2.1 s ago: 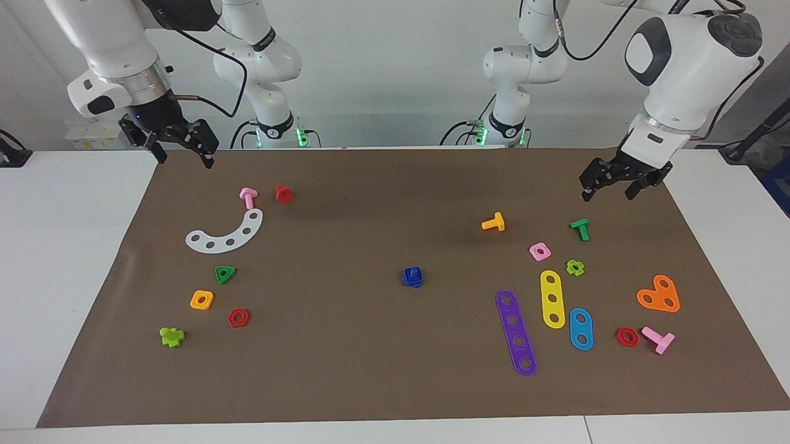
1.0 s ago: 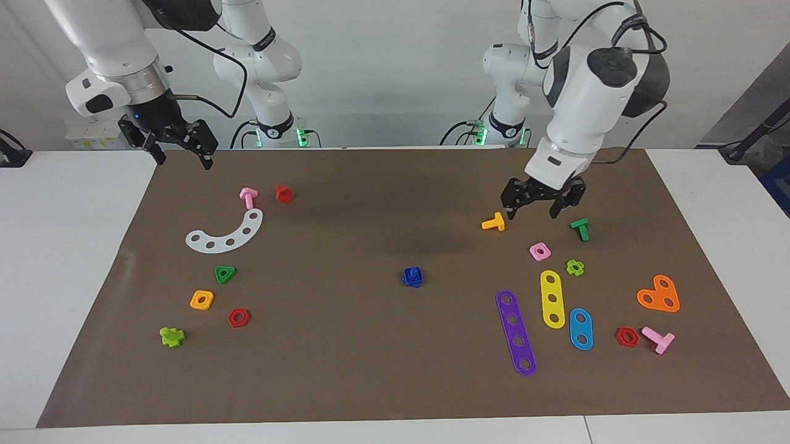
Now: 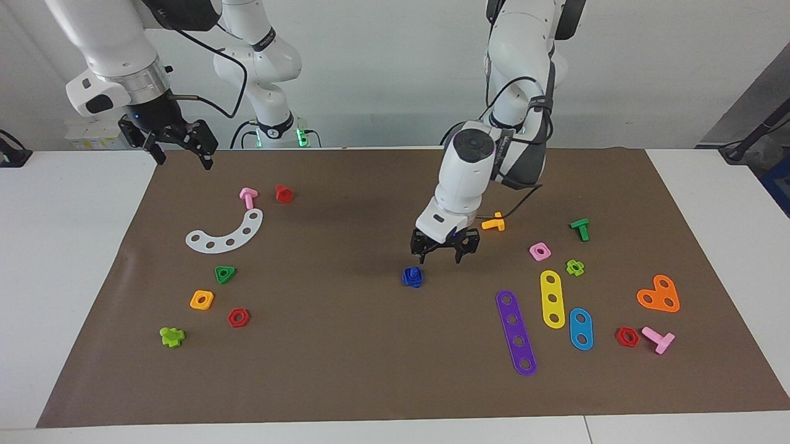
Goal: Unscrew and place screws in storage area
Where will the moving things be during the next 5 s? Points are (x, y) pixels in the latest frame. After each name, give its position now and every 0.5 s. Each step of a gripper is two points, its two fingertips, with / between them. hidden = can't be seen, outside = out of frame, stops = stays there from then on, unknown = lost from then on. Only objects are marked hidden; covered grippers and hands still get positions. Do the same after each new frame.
blue square nut: (412, 275) (412, 275) (412, 275) (412, 275) (412, 275) (412, 275) (412, 275) (412, 273) (432, 273) (490, 275) (513, 273)
robot's left gripper: (411, 269)/(442, 269) (404, 272)/(432, 272) (402, 272)/(427, 273) (402, 273)/(425, 273) (400, 272)/(421, 273) (402, 272)/(420, 273) (403, 273)/(419, 273) (402, 271)/(419, 271) (417, 269)/(435, 267) (501, 271)/(519, 271) (507, 266)/(528, 268)

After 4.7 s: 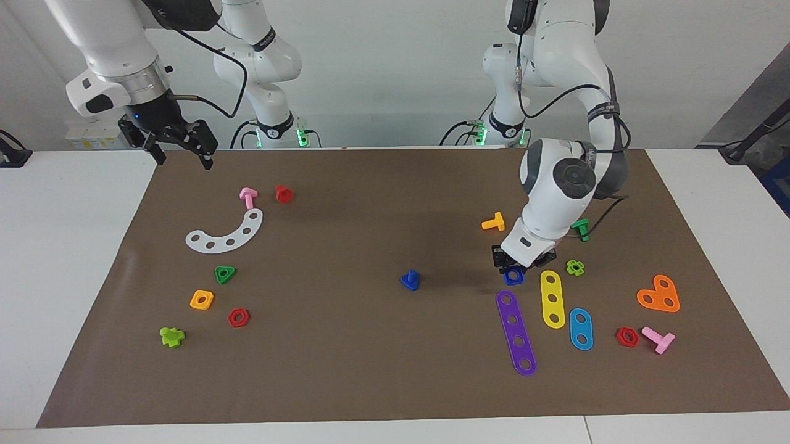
blue triangular-head screw: (410, 280) (410, 280) (410, 280) (410, 280) (410, 280) (410, 280) (411, 280) (392, 282) (281, 274) (254, 274) (255, 276)
robot's left gripper: (511, 268)/(528, 269) (506, 266)/(535, 268) (552, 247)/(588, 246) (577, 191)/(617, 189) (586, 178)/(626, 176) (589, 183)/(628, 181) stops
robot's right gripper: (163, 161)/(207, 166) (172, 171)/(217, 174) (295, 228)/(335, 231) (390, 263)/(427, 266) (404, 274)/(428, 275) (404, 278)/(419, 278) (409, 278)/(416, 278) (349, 275)/(357, 276) (254, 265)/(262, 266) (251, 272)/(259, 273) (227, 267)/(260, 269)

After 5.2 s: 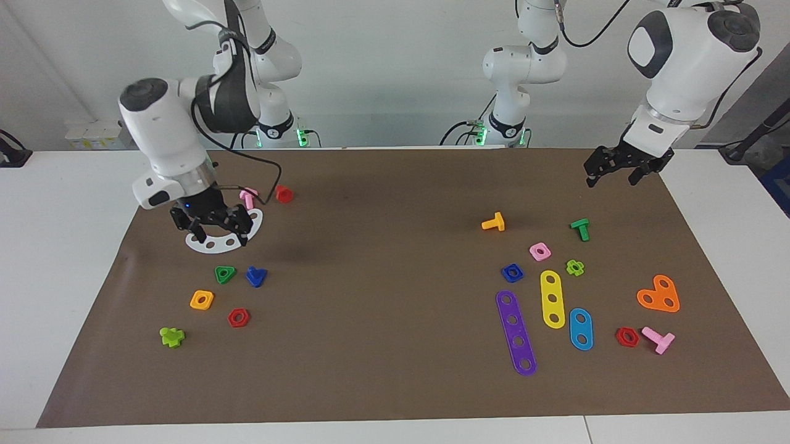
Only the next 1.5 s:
robot's right gripper: (206, 242)/(244, 245) (164, 163)/(207, 168) (164, 157)/(207, 162) (165, 157)/(208, 162)

